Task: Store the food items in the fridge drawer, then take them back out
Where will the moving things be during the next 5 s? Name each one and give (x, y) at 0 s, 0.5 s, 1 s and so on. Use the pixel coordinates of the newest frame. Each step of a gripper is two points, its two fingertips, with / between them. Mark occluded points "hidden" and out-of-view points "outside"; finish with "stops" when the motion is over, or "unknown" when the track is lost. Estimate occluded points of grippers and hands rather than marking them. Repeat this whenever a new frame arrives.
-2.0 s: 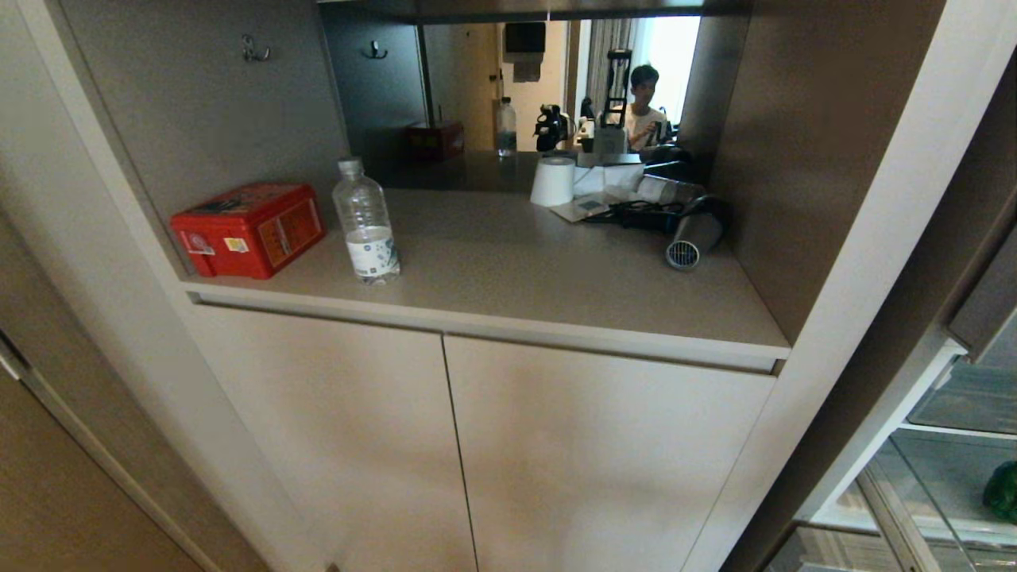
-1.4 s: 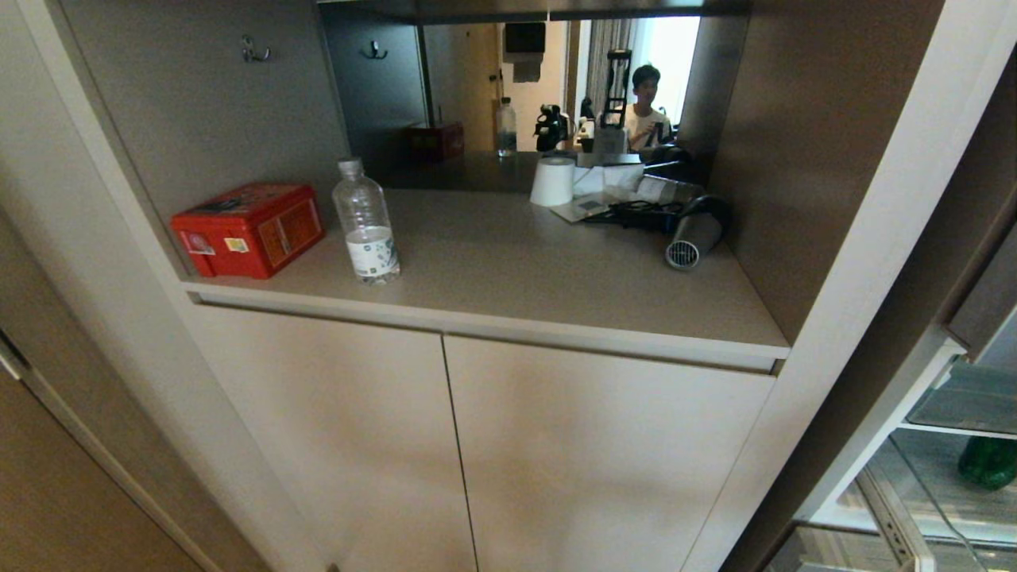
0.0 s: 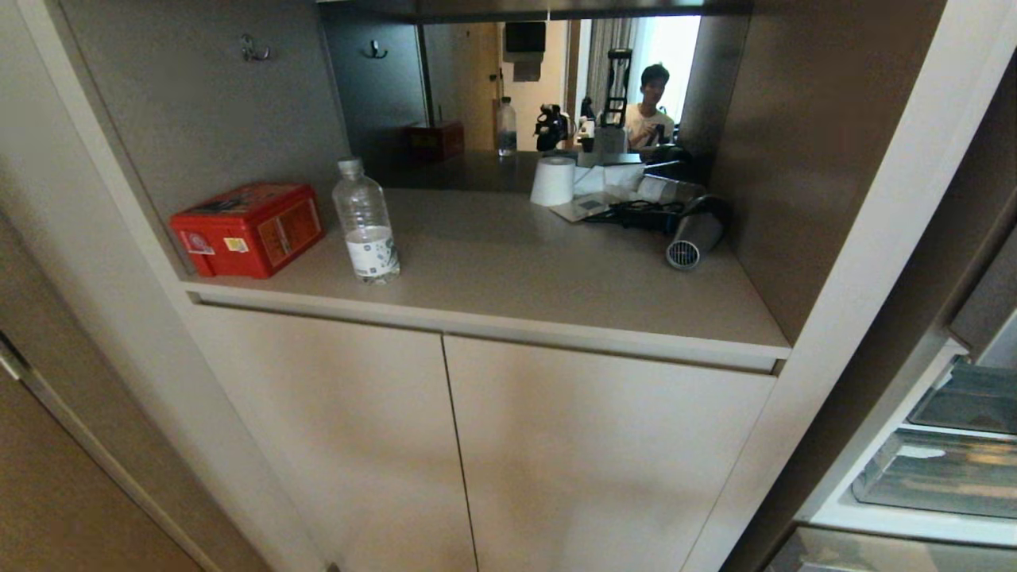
clear plastic drawer: (982, 399) (982, 399) (982, 399) (982, 399) (982, 399) (982, 399) (982, 399) (982, 399) (975, 394) (923, 360) (855, 326)
green vegetable: (982, 392) (982, 392) (982, 392) (982, 392) (982, 392) (982, 392) (982, 392) (982, 392) (968, 389) (866, 362) (757, 334)
robot's right gripper: outside outside outside outside (993, 554)/(995, 554) outside outside stops

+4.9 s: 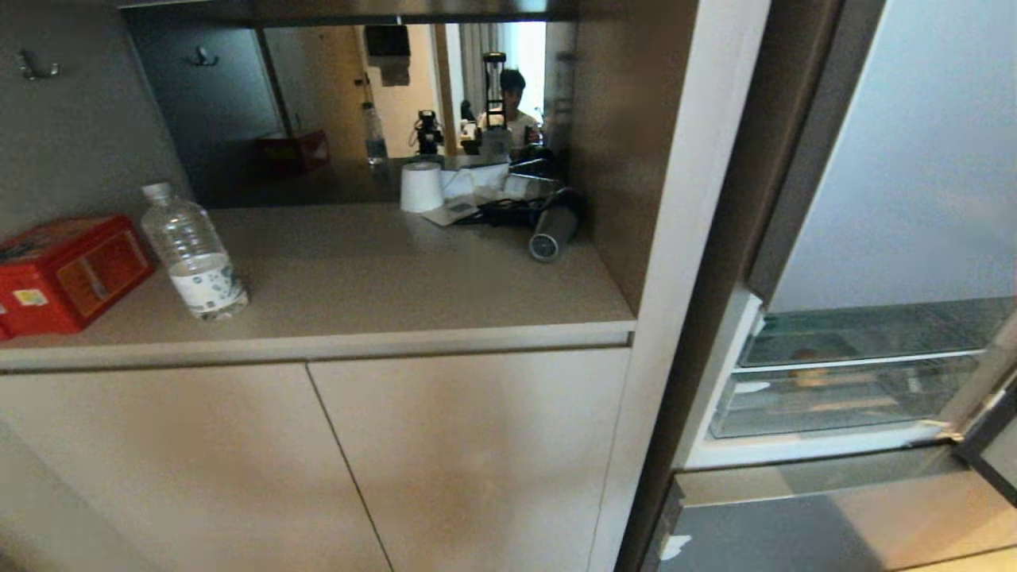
silver fridge door: (1001, 440) (932, 396) (834, 354) (720, 319) stops
clear plastic drawer: (879, 331) (702, 298) (551, 287) (432, 292) stops
green vegetable: (777, 338) (626, 307) (492, 302) (389, 311) stops

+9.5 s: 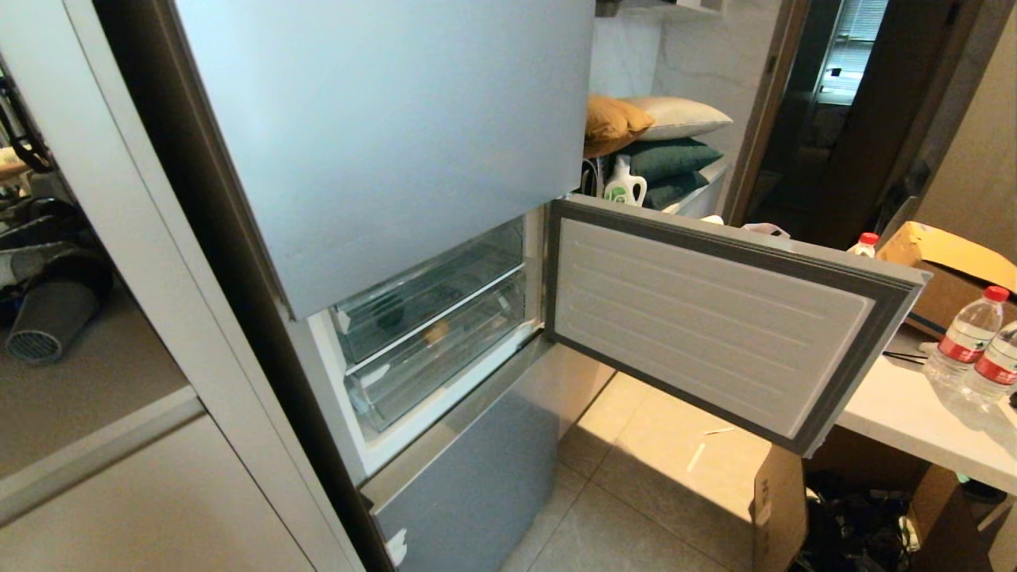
robot's right gripper: outside outside outside outside outside (1004, 352)/(1005, 353) (954, 334)/(955, 335) (939, 319)/(940, 320) (904, 313)/(905, 314) (878, 315)/(879, 316) (866, 337)/(867, 338)

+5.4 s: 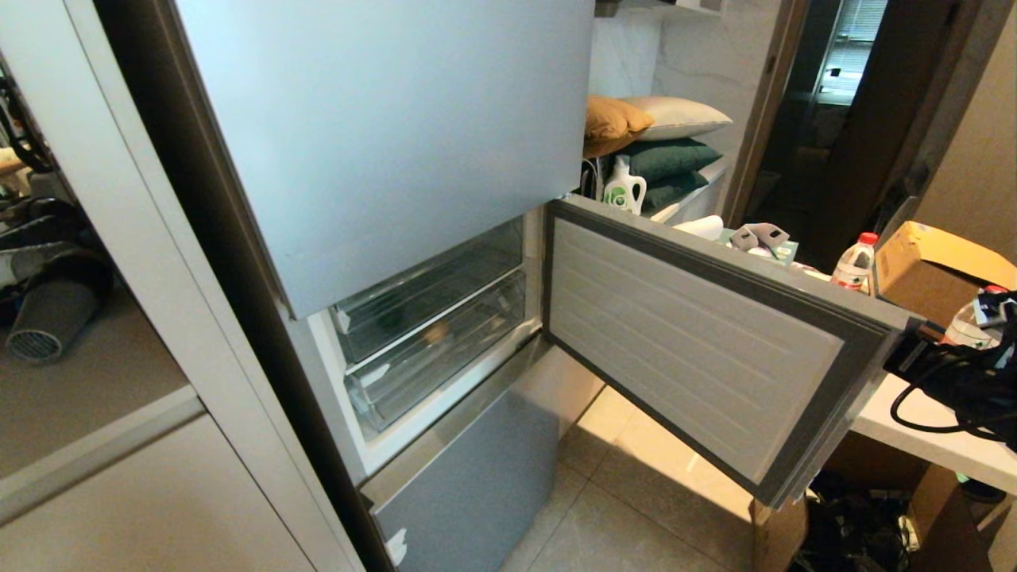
silver fridge door: (714, 343) (702, 358) (677, 375) (635, 386) (548, 391) (511, 374) (474, 358) (445, 345) stops
robot's right gripper: (876, 342)/(877, 343) (855, 355)/(856, 355) (798, 352)/(799, 353) (702, 343)/(703, 344) (581, 314)/(582, 314) (518, 305)/(519, 305) (501, 307)/(502, 307) (488, 312)/(489, 312) (580, 335)/(581, 335) (904, 399)/(905, 399) outside

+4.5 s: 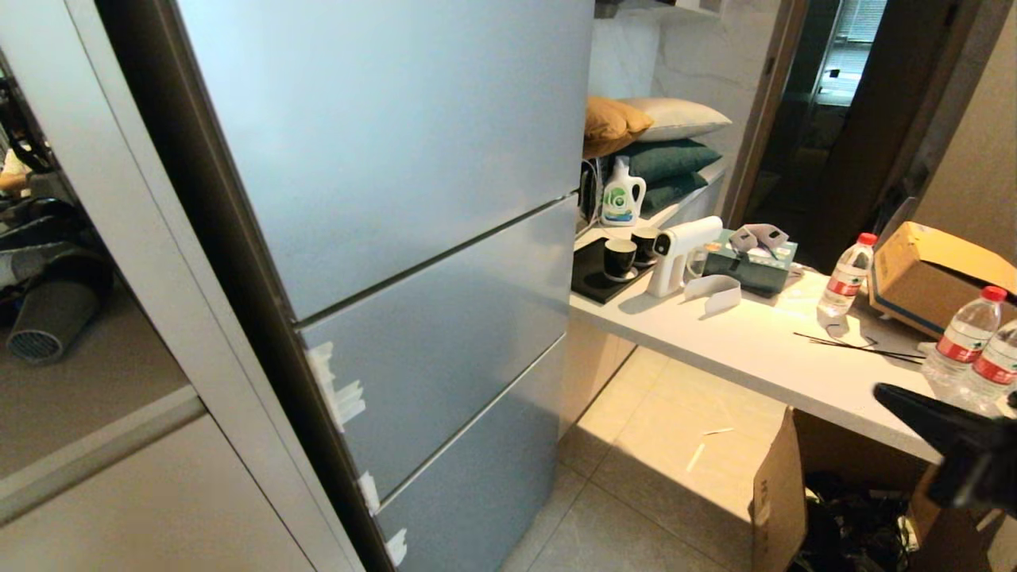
silver fridge door: (445, 345) (445, 345) (445, 345) (514, 341) (584, 338) (707, 350) (851, 397) (893, 416) (838, 390) (730, 368) (608, 359)
robot's right gripper: (880, 388)/(882, 388) outside outside stops

